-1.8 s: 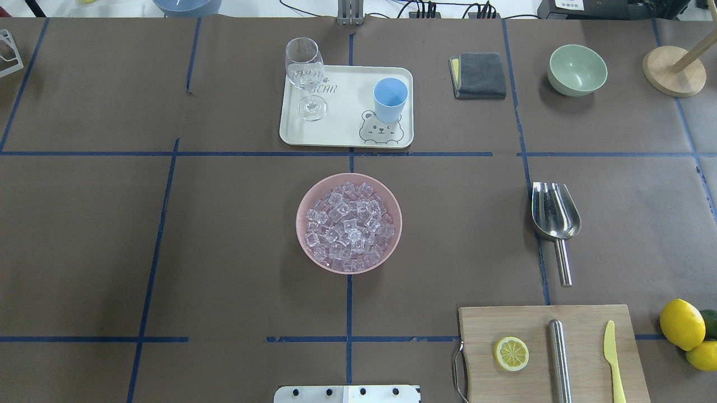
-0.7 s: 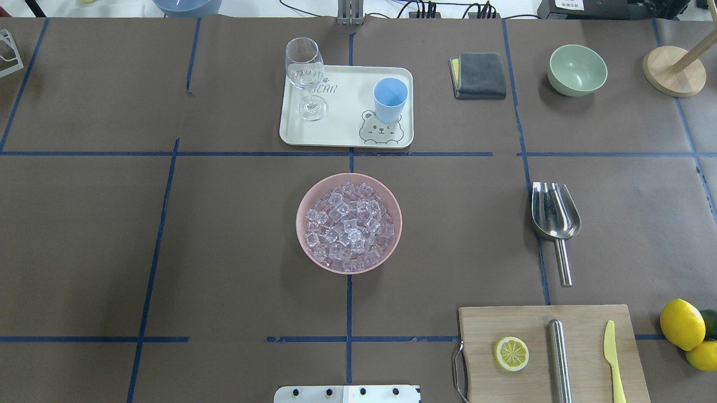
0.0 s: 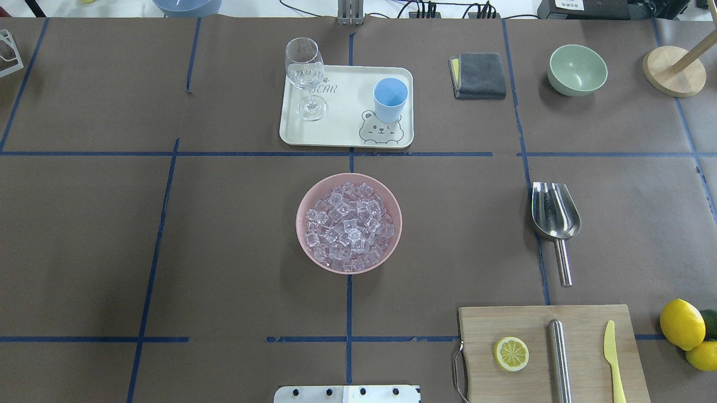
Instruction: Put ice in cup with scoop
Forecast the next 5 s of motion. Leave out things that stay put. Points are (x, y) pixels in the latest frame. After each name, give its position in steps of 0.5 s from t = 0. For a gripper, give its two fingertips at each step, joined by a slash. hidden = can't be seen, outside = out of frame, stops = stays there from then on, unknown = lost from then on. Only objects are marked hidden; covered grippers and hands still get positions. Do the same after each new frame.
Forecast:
robot's left gripper: outside outside outside (54, 123)/(66, 161) (161, 151)/(164, 191) (238, 181)/(241, 222) (272, 213)/(272, 254) (291, 222)/(291, 263) (298, 222)/(299, 263) stops
robot's right gripper: outside outside outside outside outside outside outside outside (699, 161)/outside (600, 192)/(643, 190) (552, 238)/(596, 237)

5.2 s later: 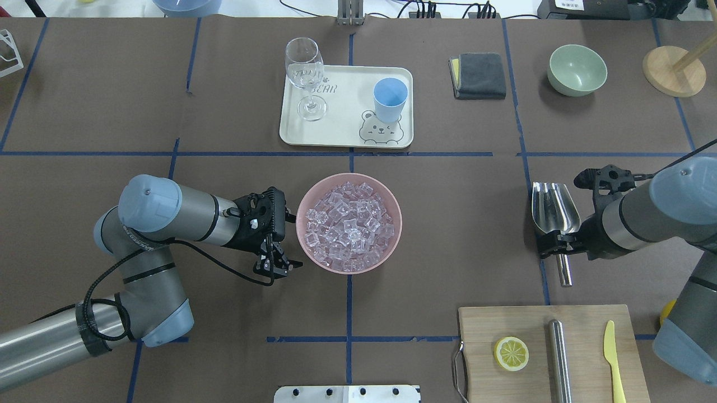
metal scoop: (557, 221) (557, 221) (554, 220) (550, 219) (548, 217) (545, 205) (498, 190) (455, 196) (438, 200) (427, 207) hidden
robot's right gripper: (542, 253)/(586, 254) (539, 269)/(577, 271) (544, 272)/(564, 272) (546, 271)/(559, 272) (547, 271)/(557, 271) (552, 267)/(563, 266) (521, 249)/(533, 245) (506, 242)/(514, 232) (497, 239)/(503, 228) (484, 241)/(490, 230) (465, 248)/(473, 237)

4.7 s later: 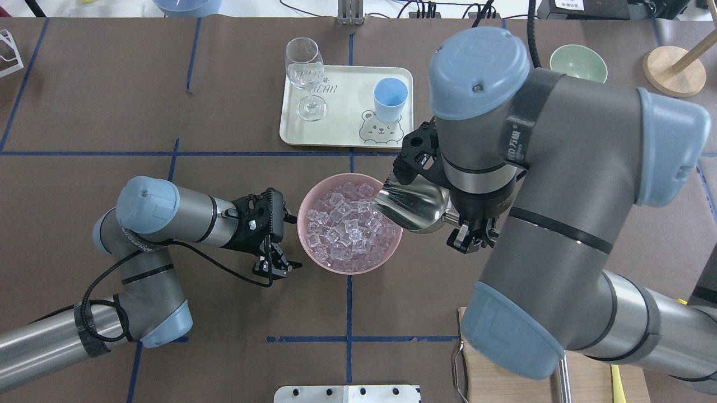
metal scoop: (422, 209) hidden hidden hidden hidden hidden (374, 238) (367, 239) (364, 236) (376, 216) (388, 196)
robot's right gripper: (479, 243)/(486, 232) (451, 248)/(458, 237) (446, 260)/(454, 249) (451, 274)/(458, 263) (449, 279)/(455, 268) (431, 274)/(437, 263) (426, 271)/(432, 261) (424, 275)/(430, 266) (424, 277)/(429, 268) (430, 277)/(436, 268) (440, 258)/(447, 249)

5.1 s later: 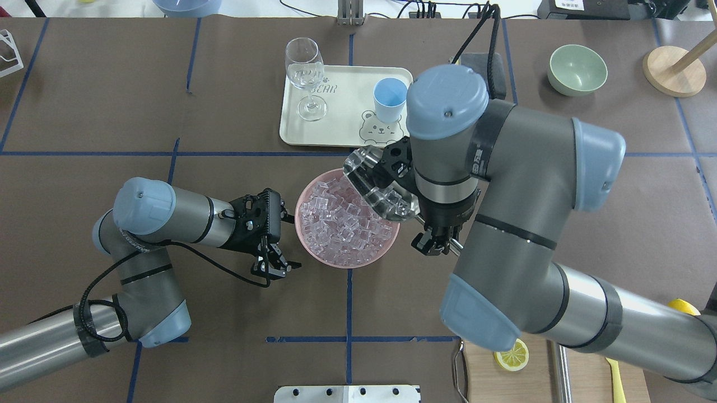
metal scoop: (391, 191) (386, 133) (389, 103) hidden hidden hidden hidden hidden hidden (434, 87) hidden
robot's right gripper: (442, 251)/(449, 242) (431, 204)/(441, 197) (414, 163)/(425, 159) (422, 162)/(432, 159) (419, 151)/(430, 147) (443, 134)/(452, 127) (474, 130)/(482, 121) (493, 123)/(501, 114) (495, 115)/(502, 105) stops

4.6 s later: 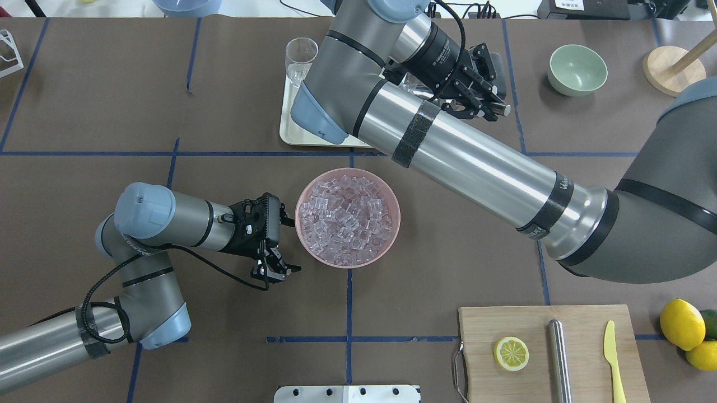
metal scoop: (434, 87) hidden hidden hidden hidden (508, 85) (551, 111) (568, 123) (571, 125) (571, 126) (577, 132)
robot's left gripper: (298, 226)/(298, 267) (298, 226)/(298, 268) (298, 226)/(298, 268) (298, 223)/(299, 265) (294, 207)/(295, 249) (276, 182)/(280, 223) (243, 153)/(251, 192) (137, 98)/(156, 134) outside/(28, 99) outside outside
robot's right gripper: (494, 120)/(500, 110) (499, 118)/(505, 107) (500, 113)/(506, 102) (488, 108)/(497, 99) (502, 120)/(512, 113) (540, 156)/(551, 152) (569, 186)/(581, 183) (578, 197)/(590, 194) (580, 198)/(592, 196) stops

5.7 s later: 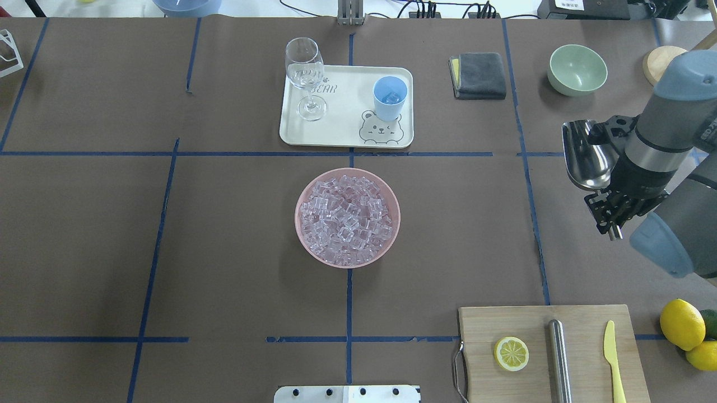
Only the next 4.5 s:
metal scoop: (592, 166) (574, 194) (569, 203) (566, 210) stops
robot's right gripper: (599, 232)/(610, 230) (582, 258)/(592, 257) (576, 266)/(587, 265) (570, 269)/(580, 269) (553, 267)/(582, 266) (550, 239)/(593, 236) (598, 183)/(645, 177) (692, 154)/outside outside outside

